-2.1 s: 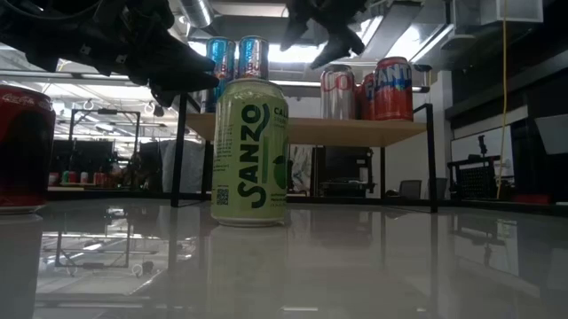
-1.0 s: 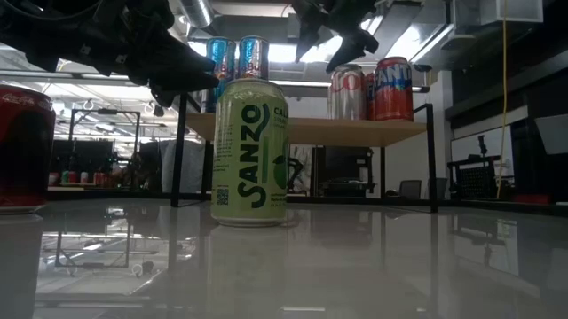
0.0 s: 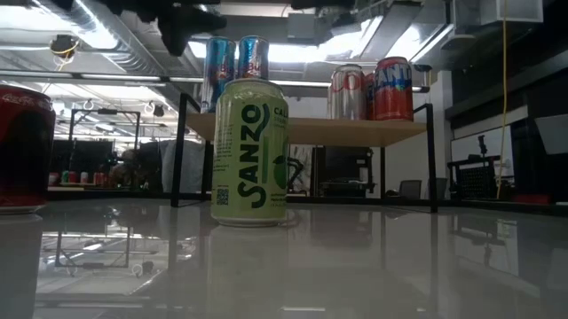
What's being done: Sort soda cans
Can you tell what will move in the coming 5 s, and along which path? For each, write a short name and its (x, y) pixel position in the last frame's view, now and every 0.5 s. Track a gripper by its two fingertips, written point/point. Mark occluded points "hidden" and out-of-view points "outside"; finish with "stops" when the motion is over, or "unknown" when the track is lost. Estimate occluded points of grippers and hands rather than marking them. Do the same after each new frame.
red Coca-Cola can: (12, 149) (12, 149) (12, 149) (12, 149) (12, 149) (12, 149) (12, 149) (11, 149) (17, 148) (57, 150) (98, 152)
robot's left gripper: (225, 24)/(219, 3) outside outside outside (45, 49)/(54, 1) (27, 80)/(53, 60) (23, 99)/(47, 93) (11, 110)/(27, 112) (22, 123)/(24, 127) (89, 132)/(44, 130) (138, 127)/(72, 129)
robot's right gripper: outside/(292, 8) outside/(320, 18) (343, 31)/(336, 56) (335, 23)/(330, 50) (333, 21)/(329, 49) (333, 22)/(329, 49) (334, 22)/(328, 49) (334, 22)/(328, 49) (334, 22)/(328, 49) (337, 25)/(326, 47) (337, 26)/(326, 47)

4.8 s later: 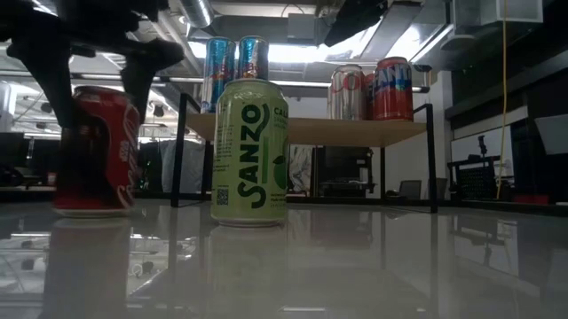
red Coca-Cola can: (97, 152) (101, 152) (105, 152) (108, 152) (106, 151) (98, 150) (92, 150) (89, 150) (97, 149) (107, 148) (105, 147)
robot's left gripper: (132, 129)/(73, 129) (141, 127)/(71, 129) (145, 129)/(63, 132) (153, 126)/(78, 127) (147, 127)/(131, 118) (120, 134)/(162, 119) (65, 134)/(130, 126) (62, 133)/(128, 122) (84, 134)/(118, 124) (117, 135)/(76, 117) (124, 134)/(74, 117)

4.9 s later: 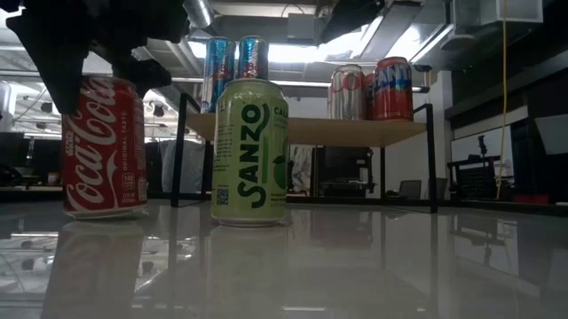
red Coca-Cola can: (104, 147) (111, 148) stops
robot's left gripper: (123, 134)/(73, 117) (133, 133)/(84, 115) (143, 133)/(84, 110) (131, 97)/(69, 55) (124, 50)/(72, 8) (95, 45)/(34, 12) (87, 42)/(33, 1) (94, 38)/outside stops
robot's right gripper: (333, 21)/(322, 43) (333, 21)/(322, 43) (333, 21)/(322, 43) outside outside outside (119, 8)/(149, 46) (115, 52)/(145, 80) (107, 91)/(138, 109) (106, 98)/(139, 113) (103, 115)/(131, 123)

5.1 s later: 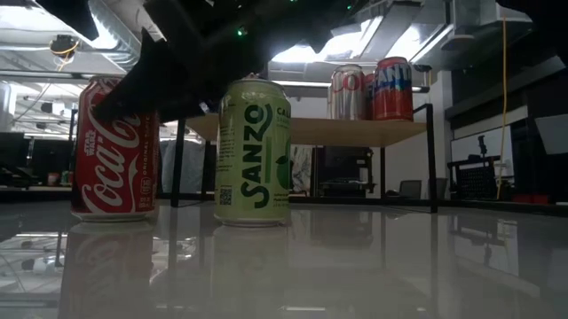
red Coca-Cola can: (115, 149) (163, 47) (272, 1) (313, 9) (316, 31) (331, 38) (349, 46) (346, 55) (343, 64) (340, 73) (337, 82)
robot's left gripper: (94, 37)/outside (95, 36)/outside (108, 32)/outside (120, 27)/outside (124, 25)/outside (127, 23)/outside stops
robot's right gripper: (104, 115)/(130, 123) (150, 10)/(168, 38) outside outside/(314, 3) (308, 10)/(314, 25) (324, 14)/(326, 31) (345, 27)/(349, 42) (344, 50)/(350, 61) (340, 58)/(348, 67) (330, 62)/(339, 70) (328, 67)/(338, 73)

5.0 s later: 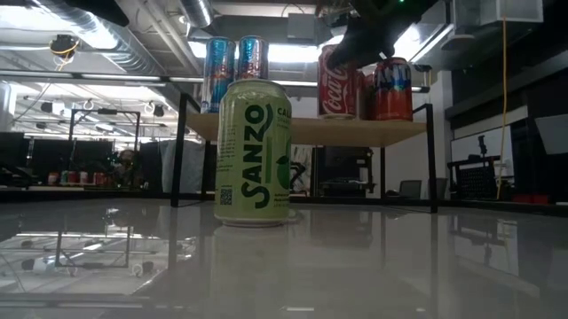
robot's right gripper: (328, 67)/(338, 73) (328, 67)/(338, 74) (329, 68)/(339, 74) (328, 69)/(341, 75) (327, 68)/(341, 75) (322, 61)/(337, 70) (307, 30)/(321, 45) outside/(293, 17) (278, 40)/(295, 57) (286, 57)/(302, 68) (304, 54)/(319, 65)

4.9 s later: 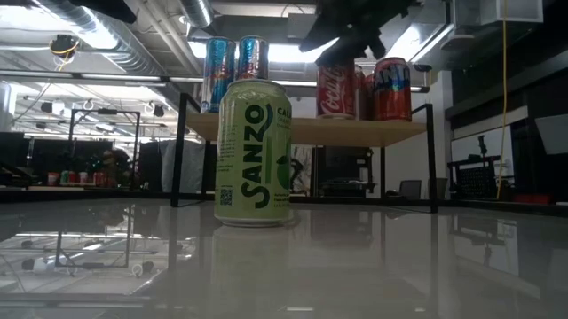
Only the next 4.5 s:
red Coca-Cola can: (335, 83) (338, 84) (338, 84) (338, 84) (338, 84) (343, 84) (350, 85) stops
robot's right gripper: (299, 53)/(314, 65) (308, 60)/(323, 71) outside outside/(297, 13) (297, 33)/(314, 46) (308, 46)/(325, 57) (315, 48)/(332, 59) (324, 45)/(341, 55) (308, 4)/(320, 24) outside

